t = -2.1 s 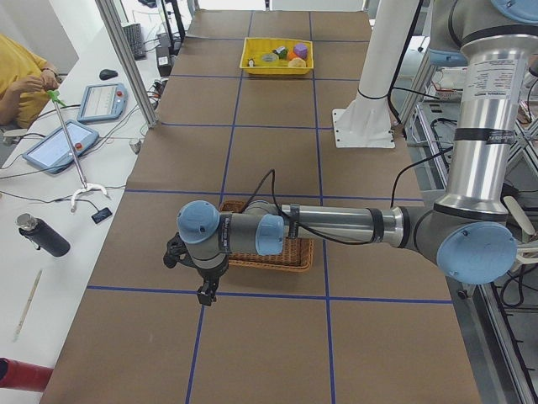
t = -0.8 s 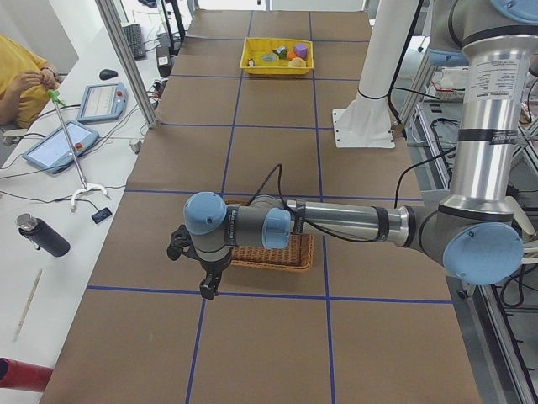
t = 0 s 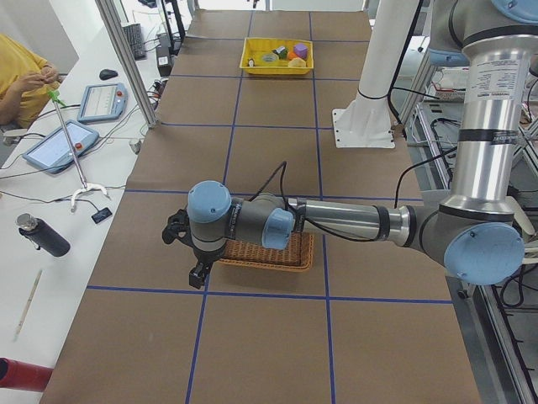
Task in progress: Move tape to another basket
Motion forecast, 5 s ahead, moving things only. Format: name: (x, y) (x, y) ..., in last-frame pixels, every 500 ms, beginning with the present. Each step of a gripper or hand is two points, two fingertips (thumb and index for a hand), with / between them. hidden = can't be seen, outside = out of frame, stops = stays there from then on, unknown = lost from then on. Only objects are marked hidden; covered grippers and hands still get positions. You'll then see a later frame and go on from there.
yellow tape roll: (269, 59) (269, 59) (269, 59) (269, 59) (269, 59) (269, 59) (264, 56) (254, 49) (245, 54) (239, 71) (234, 88)
left gripper: (194, 287)/(203, 284) (193, 288)/(202, 284) (193, 288)/(201, 285) (193, 289)/(201, 286) (193, 290)/(202, 286) (194, 291)/(202, 287) (194, 291)/(203, 287) (194, 291)/(203, 286) (191, 279)/(199, 274) (184, 256)/(192, 252) (182, 227)/(189, 223)
right gripper: (253, 8)/(256, 8) (255, 20)/(260, 23) (257, 33)/(264, 37) (260, 42)/(267, 46) (263, 47)/(269, 51) (266, 52)/(270, 56) (263, 51)/(266, 55) (252, 43)/(255, 45) (243, 48)/(247, 50) (238, 65)/(241, 67) (234, 81)/(237, 83)
hand on the right: (50, 68)/(49, 81) (50, 68)/(49, 80) (50, 68)/(49, 80) (50, 68)/(49, 80) (50, 68)/(51, 80) (50, 68)/(52, 79) (49, 68)/(53, 80) (47, 68)/(52, 80) (45, 67)/(47, 77) (42, 66)/(36, 70) (41, 66)/(31, 66)

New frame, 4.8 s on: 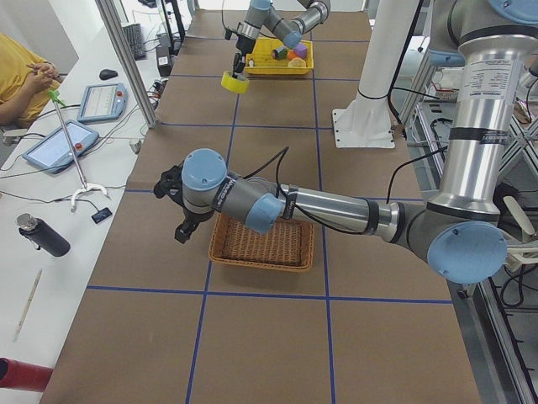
yellow tape roll: (235, 82) (231, 98) (230, 109) (233, 110) (236, 111) (238, 112) (239, 112) (239, 112) hidden hidden hidden
left gripper: (180, 242)/(187, 237) (185, 196)/(194, 192) (190, 162)/(198, 159) (193, 151)/(201, 148) (196, 140)/(203, 136) (202, 132)/(209, 128) (215, 131)/(221, 126) (227, 130)/(233, 124) (234, 126)/(240, 121) (238, 119)/(243, 118) (241, 113)/(246, 115)
right gripper: (235, 76)/(237, 78) (233, 91)/(236, 94) (233, 102)/(237, 104) (238, 103)/(241, 106) (242, 105)/(246, 107) (245, 106)/(249, 108) (245, 104)/(250, 107) (246, 103)/(250, 106) (247, 101)/(252, 105) (248, 98)/(253, 103) (248, 96)/(255, 100)
hand on the right: (40, 66)/(29, 66) (43, 66)/(34, 68) (46, 67)/(38, 70) (47, 67)/(40, 71) (47, 67)/(42, 73) (48, 67)/(43, 74) (48, 67)/(44, 74) (48, 67)/(44, 73) (47, 67)/(43, 73) (47, 67)/(39, 72) (46, 67)/(36, 70)

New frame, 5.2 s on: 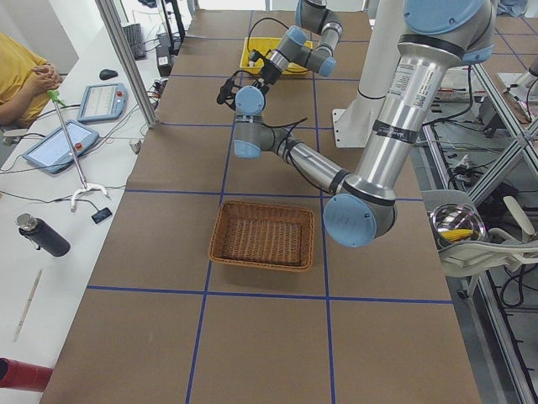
yellow tape roll: hidden hidden hidden hidden (251, 158) (244, 178) (243, 195) (244, 211) (246, 225) (245, 235) hidden
left gripper: (242, 109)/(247, 114) (242, 110)/(247, 114) (243, 117)/(248, 122) (247, 138)/(252, 143) (251, 159)/(255, 164) (244, 183)/(248, 188) (242, 199)/(247, 204) (241, 215)/(247, 219) (241, 229)/(248, 233) (234, 232)/(243, 232) (213, 242)/(222, 239)
right gripper: (249, 94)/(256, 99) (244, 84)/(252, 87) (236, 70)/(244, 72) (221, 51)/(228, 54) (207, 32)/(212, 35) (204, 20)/(208, 24) outside outside outside outside outside

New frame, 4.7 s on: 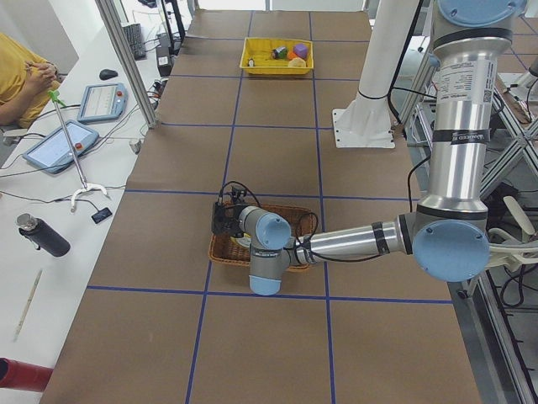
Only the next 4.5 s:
left gripper: (230, 231)/(240, 230) (201, 249)/(210, 245) (172, 266)/(181, 261) (153, 281)/(163, 274) (170, 288)/(179, 282) (186, 295)/(196, 289) (200, 301)/(211, 296) (206, 305)/(216, 299) stops
hand on the right: (40, 65)/(28, 63) (41, 66)/(30, 66) (42, 67)/(31, 70) (43, 68)/(33, 72) (44, 68)/(35, 72) (45, 68)/(37, 72) (45, 67)/(38, 72) (45, 67)/(37, 71) (45, 66)/(37, 67) (45, 66)/(36, 63)

